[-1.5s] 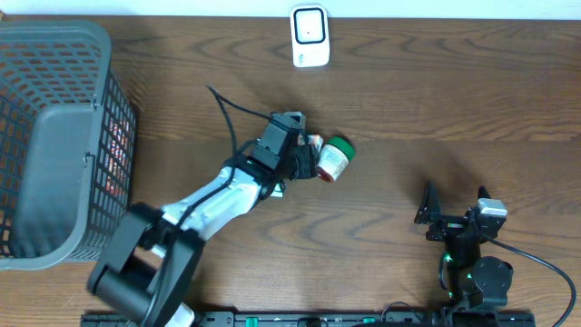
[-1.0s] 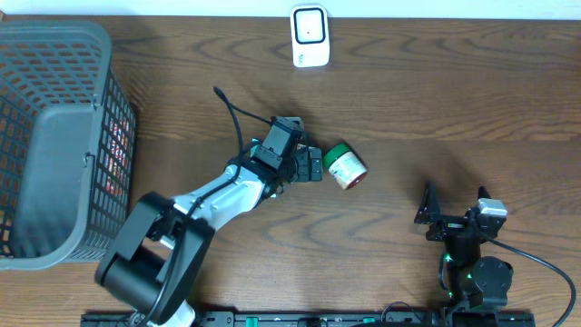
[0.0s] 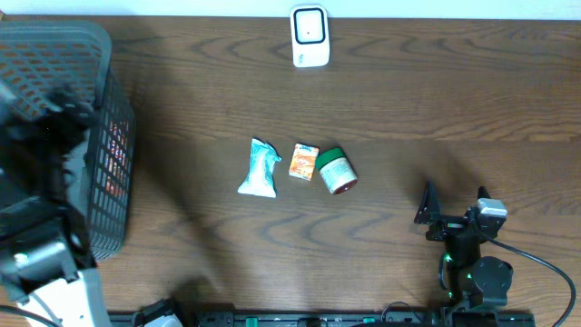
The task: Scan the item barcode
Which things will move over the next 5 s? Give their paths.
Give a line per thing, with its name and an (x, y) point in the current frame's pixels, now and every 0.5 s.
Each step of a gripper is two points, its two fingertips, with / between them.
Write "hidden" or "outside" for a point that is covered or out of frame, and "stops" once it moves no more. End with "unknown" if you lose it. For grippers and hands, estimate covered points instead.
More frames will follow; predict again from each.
red-brown candy bar: (115, 159) (115, 159) (115, 159) (115, 159) (115, 159) (115, 159) (116, 158) (117, 156) (111, 156) (96, 167) (96, 167)
robot's left gripper: (10, 114)/(61, 80) outside/(29, 97) (48, 140)/(94, 130) (70, 166)/(113, 159) (80, 166)/(120, 160) (90, 167)/(119, 163) (90, 164)/(128, 157) (95, 161)/(127, 155) (97, 163)/(99, 163) (62, 152)/(68, 151) (50, 160)/(94, 153)

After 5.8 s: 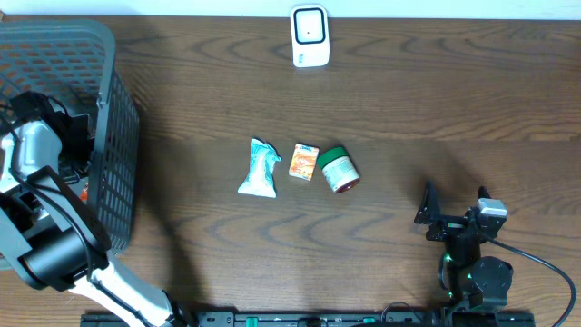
red-brown candy bar: (94, 166) (7, 105) (189, 85) (239, 112) (241, 157) stops
robot's left gripper: (95, 170)/(97, 170) outside (208, 60)/(210, 60) (242, 134)/(244, 134) (235, 155)/(248, 154) (177, 99)/(226, 87) (59, 72)/(122, 40) (19, 56)/(102, 33) (17, 60)/(104, 42) (5, 69)/(95, 49) (6, 69)/(95, 49)
robot's right gripper: (430, 182)/(477, 187) (430, 182)/(477, 187) (430, 182)/(477, 187) (430, 182)/(477, 187) (430, 182)/(478, 187) (408, 191)/(454, 185) (409, 187)/(456, 183) (366, 159)/(404, 152) (355, 153)/(398, 138) (330, 151)/(368, 133) (320, 170)/(353, 150)

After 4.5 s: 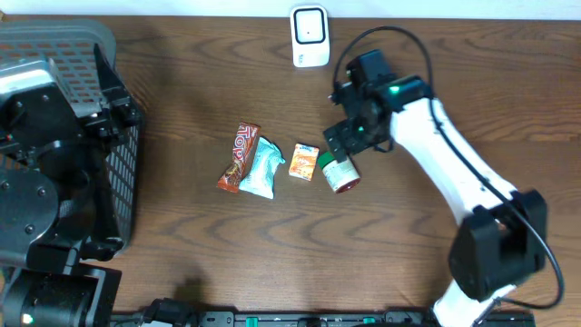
green-lidded jar: (340, 169) (340, 169) (340, 169) (339, 168) (336, 163) (326, 141) (316, 120) (315, 110) (314, 104) (312, 112) (311, 119)
robot's right gripper: (330, 151)/(368, 133) (320, 170)/(353, 150) (316, 167)/(348, 148) (319, 166)/(340, 153) (316, 157)/(337, 146) (306, 132)/(327, 121) (297, 109)/(319, 98) (298, 92)/(321, 82) (298, 85)/(322, 78) (300, 97)/(324, 92) (292, 121)/(324, 112)

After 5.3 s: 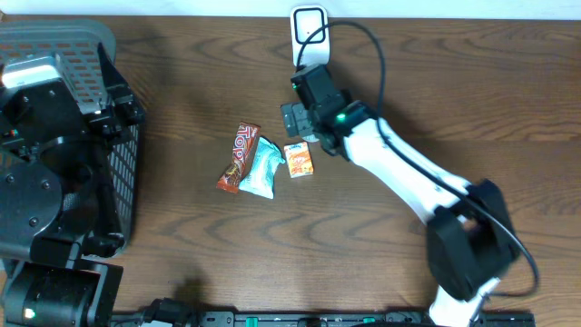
green-lidded jar: (311, 124) (311, 124) (311, 124) (311, 124) (311, 124) (311, 124) (320, 128) (335, 136) stops
robot's right gripper: (292, 112)/(334, 101) (289, 115)/(332, 106) (298, 108)/(336, 130) (292, 96)/(322, 130) (306, 88)/(329, 125) (304, 109)/(321, 134) (309, 123)/(330, 135) (324, 151)/(362, 140) (326, 121)/(367, 141) (331, 107)/(354, 141) (330, 124)/(347, 151)

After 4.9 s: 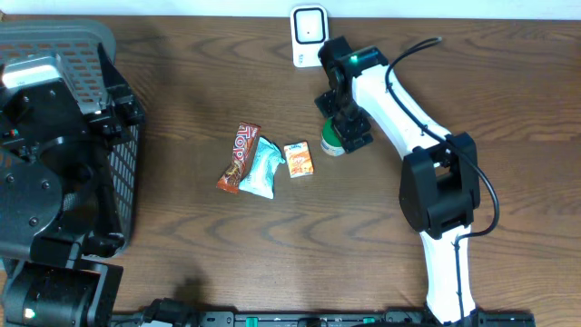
green-lidded jar: (337, 135) (341, 145) (341, 140) (341, 140) (341, 140) (342, 142) (343, 147) stops
robot's right gripper: (328, 118)/(348, 151) (332, 138)/(351, 151) (324, 142)/(356, 134) (319, 130)/(363, 131) (328, 112)/(353, 146) (334, 129)/(350, 161) (332, 142)/(351, 155) (323, 153)/(363, 146) (320, 133)/(362, 140) (323, 149)/(363, 159) (328, 154)/(353, 160)

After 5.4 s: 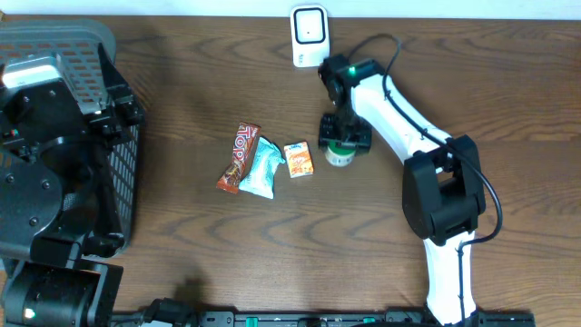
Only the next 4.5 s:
green-lidded jar: (342, 147) (334, 106) (325, 64) (317, 23) (316, 32) (368, 39) (442, 42) hidden hidden hidden
robot's right gripper: (326, 149)/(352, 153) (321, 89)/(348, 89) (307, 30)/(336, 28) (300, 4)/outside (301, 12)/(327, 6) (335, 34)/(363, 26) (497, 69)/(530, 79) outside outside outside

